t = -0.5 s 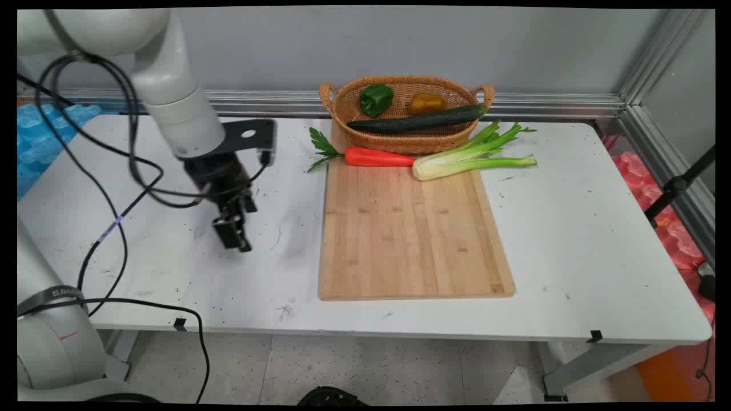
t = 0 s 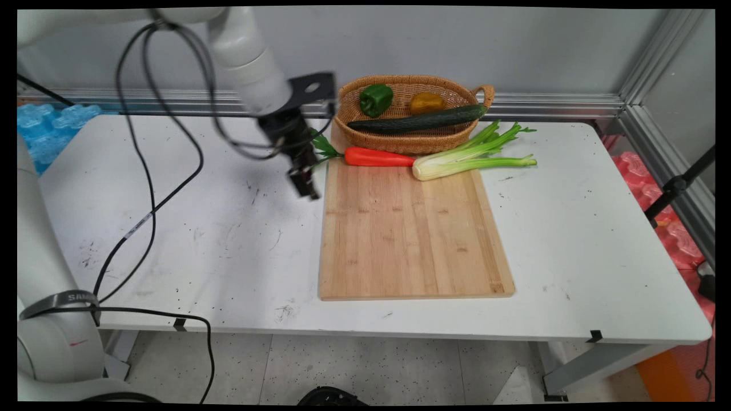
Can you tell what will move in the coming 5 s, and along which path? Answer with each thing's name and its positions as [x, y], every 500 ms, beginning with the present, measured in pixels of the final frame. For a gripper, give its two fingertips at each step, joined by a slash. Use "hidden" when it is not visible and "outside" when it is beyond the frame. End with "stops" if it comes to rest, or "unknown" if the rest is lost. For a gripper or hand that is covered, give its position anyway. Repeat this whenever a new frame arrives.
dark green cucumber: [420, 120] [420, 120] [420, 120] [420, 120] [420, 120] [420, 120] [422, 117] [425, 112] [440, 98] [460, 103] [461, 129]
black robot gripper: [314, 199]/[314, 164] [356, 161]/[356, 131] [399, 123]/[397, 98] [404, 126]/[403, 104] [410, 130]/[408, 110] [416, 132]/[413, 115] [416, 129]/[413, 112] [420, 122]/[416, 106] [436, 108]/[431, 93] [451, 115]/[446, 99] [453, 141]/[448, 123]

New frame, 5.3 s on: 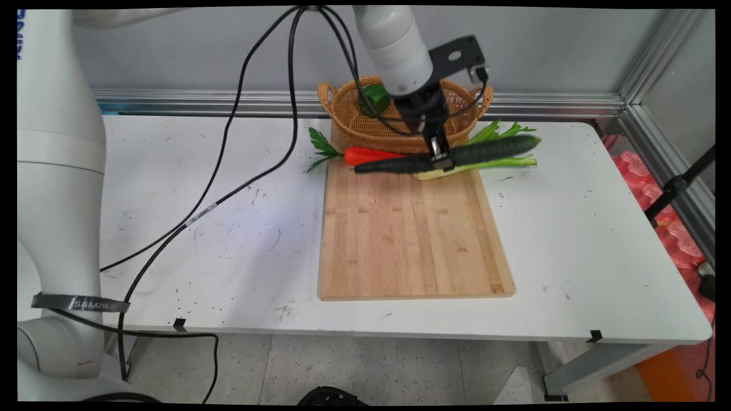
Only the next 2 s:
dark green cucumber: [450, 158] [438, 189] [432, 217] [429, 235] [426, 246]
black robot gripper: [447, 169]/[442, 151] [437, 202]/[432, 182] [428, 230]/[424, 210] [423, 248]/[419, 227] [424, 259]/[420, 232]

